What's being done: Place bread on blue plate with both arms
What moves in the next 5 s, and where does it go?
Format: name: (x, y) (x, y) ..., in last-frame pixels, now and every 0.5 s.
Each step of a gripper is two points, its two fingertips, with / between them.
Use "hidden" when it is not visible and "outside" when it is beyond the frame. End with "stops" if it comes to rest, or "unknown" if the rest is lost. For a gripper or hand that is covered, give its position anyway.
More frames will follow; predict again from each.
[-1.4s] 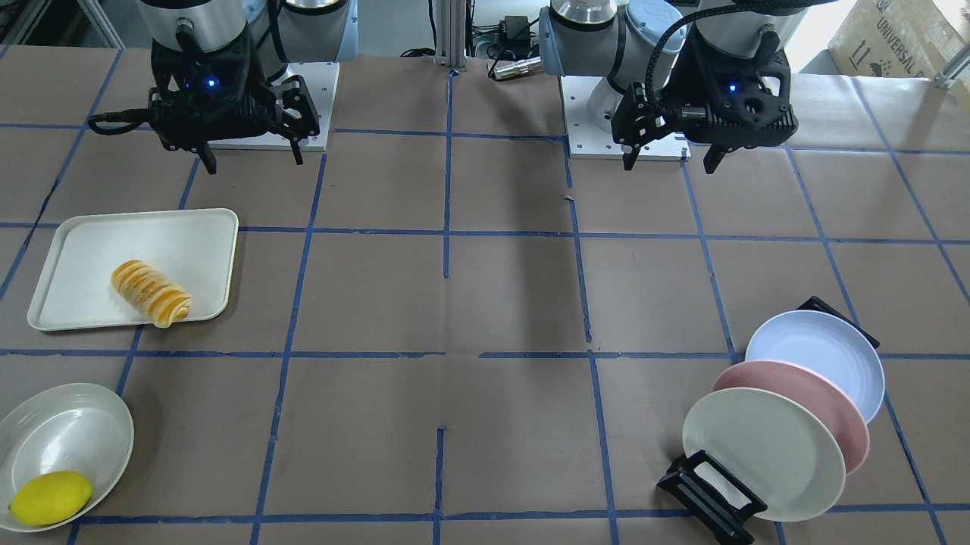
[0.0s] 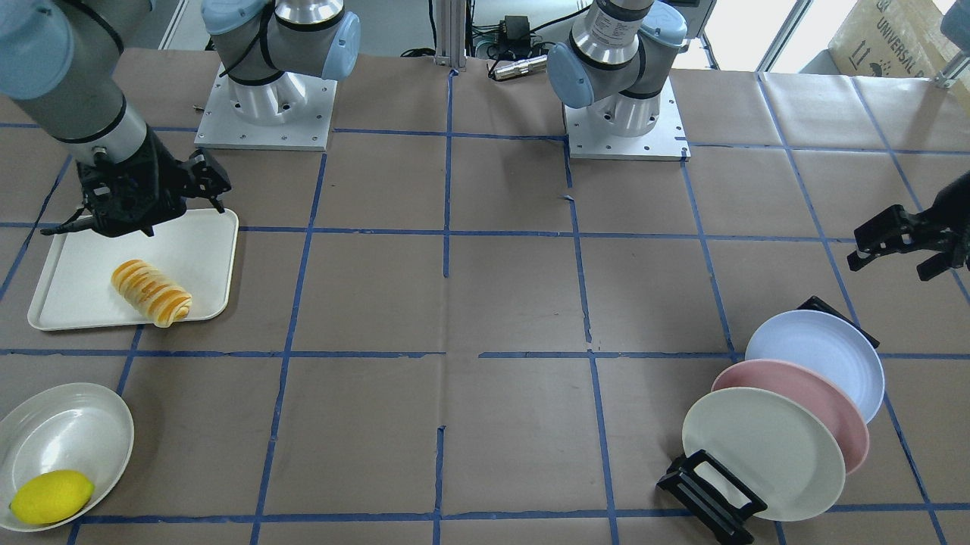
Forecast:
striped bread roll: (150, 292) (150, 292) (150, 292) (151, 292) (157, 295) (146, 290) (180, 269) (225, 244) (270, 219) (278, 212) (285, 213)
blue plate: (815, 368) (815, 368) (815, 368) (815, 368) (815, 368) (820, 370) (819, 344) (816, 310) (813, 276) (685, 277) (561, 285)
robot's left gripper: (916, 274)/(852, 265) (964, 345)/(904, 331) (936, 392)/(890, 379) (887, 386)/(853, 374) (863, 381)/(842, 374) (867, 382)/(864, 381) (883, 381)/(880, 381) (905, 351)/(902, 350) (886, 296)/(883, 295) (755, 263)/(751, 261) (612, 297)/(607, 295)
robot's right gripper: (220, 210)/(155, 231) (201, 241)/(142, 262) (182, 261)/(125, 284) (177, 269)/(123, 292) (173, 273)/(128, 292) (146, 277)/(136, 281) (153, 244)/(144, 247) (221, 205)/(211, 207) (269, 190)/(259, 192) (274, 189)/(264, 190) (278, 181)/(268, 182)

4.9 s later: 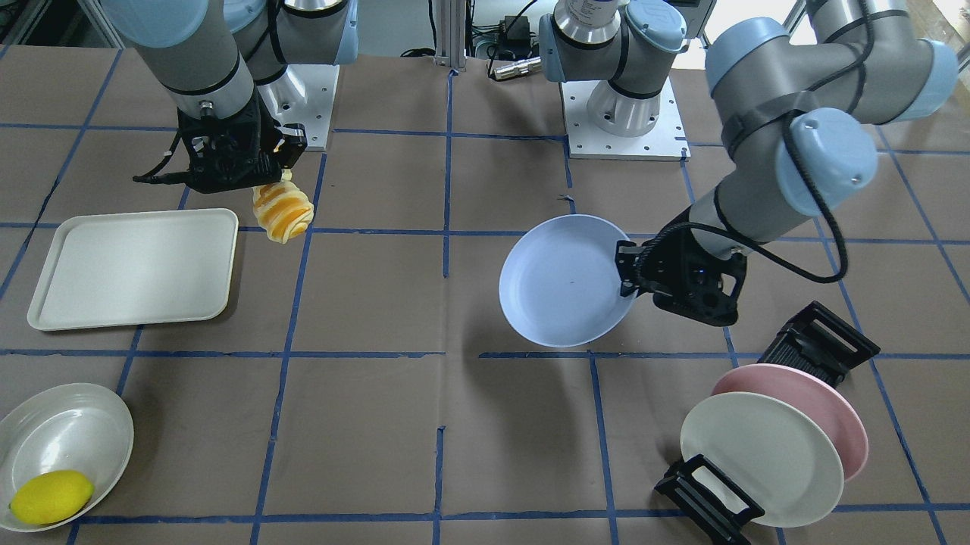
striped bread roll: (282, 207) (302, 238) (322, 269) (346, 302) (410, 346) (450, 371) (450, 363) stops
blue plate: (568, 282) (524, 301) (479, 321) (440, 339) stops
robot's left gripper: (631, 292)/(627, 290) (544, 318)/(539, 317) (497, 336)/(493, 335) (514, 343)/(485, 337) (597, 321)/(541, 317) (658, 265)/(596, 266) (676, 224)/(609, 226) (687, 218)/(618, 220) (717, 214)/(647, 218) (726, 209)/(656, 216) (729, 211)/(658, 218)
robot's right gripper: (278, 182)/(268, 183) (279, 179)/(269, 181) (286, 198)/(275, 200) (344, 280)/(334, 282) (415, 343)/(405, 344) (456, 340)/(434, 343) (468, 339)/(414, 344) (386, 336)/(330, 342) (227, 242)/(160, 244) (233, 168)/(164, 169) (268, 163)/(198, 168)

